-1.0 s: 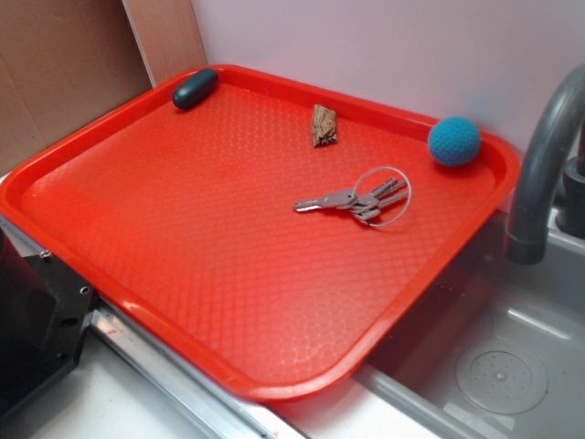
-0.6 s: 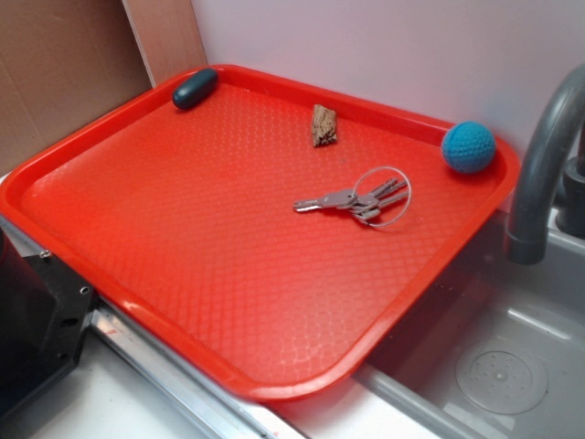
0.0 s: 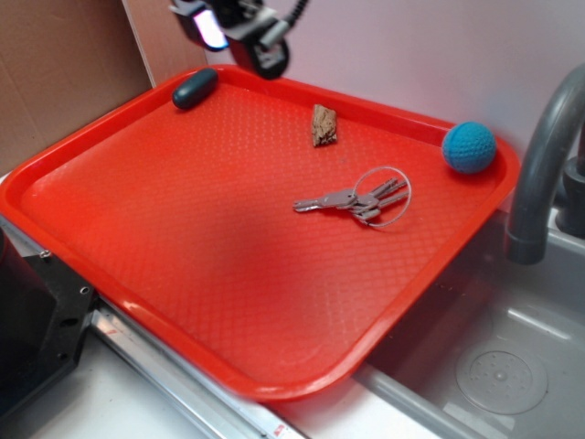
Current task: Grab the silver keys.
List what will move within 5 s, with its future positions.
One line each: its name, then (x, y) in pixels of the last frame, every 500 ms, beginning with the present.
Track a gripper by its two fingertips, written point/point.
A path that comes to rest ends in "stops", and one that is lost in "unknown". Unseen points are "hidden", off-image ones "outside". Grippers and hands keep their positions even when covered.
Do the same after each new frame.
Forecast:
silver keys on wire ring: (356, 198) (356, 198) (356, 198) (356, 198) (356, 198) (358, 198) (357, 200) (351, 214) stops
robot's right gripper: (231, 49)/(274, 67) (294, 79)/(330, 106) (309, 91)/(339, 123) (331, 134)/(359, 170) (383, 156)/(403, 199) (394, 163)/(409, 198) (396, 177)/(403, 194) (360, 145)/(367, 157) (310, 90)/(321, 101) (341, 131)/(361, 151) (376, 149)/(397, 171)

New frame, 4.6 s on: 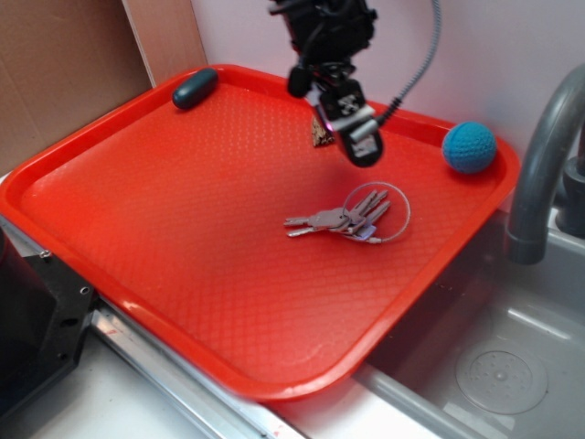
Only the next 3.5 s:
silver keys on wire ring: (350, 217) (350, 217) (350, 217) (350, 217) (350, 217) (352, 222) (364, 230) (343, 181)
robot's right gripper: (349, 136)/(371, 156) (383, 154)/(402, 177) (375, 182)/(391, 211) (371, 184)/(387, 214) (392, 192)/(407, 221) (399, 207)/(407, 221) (404, 194)/(408, 203) (326, 96)/(336, 103)

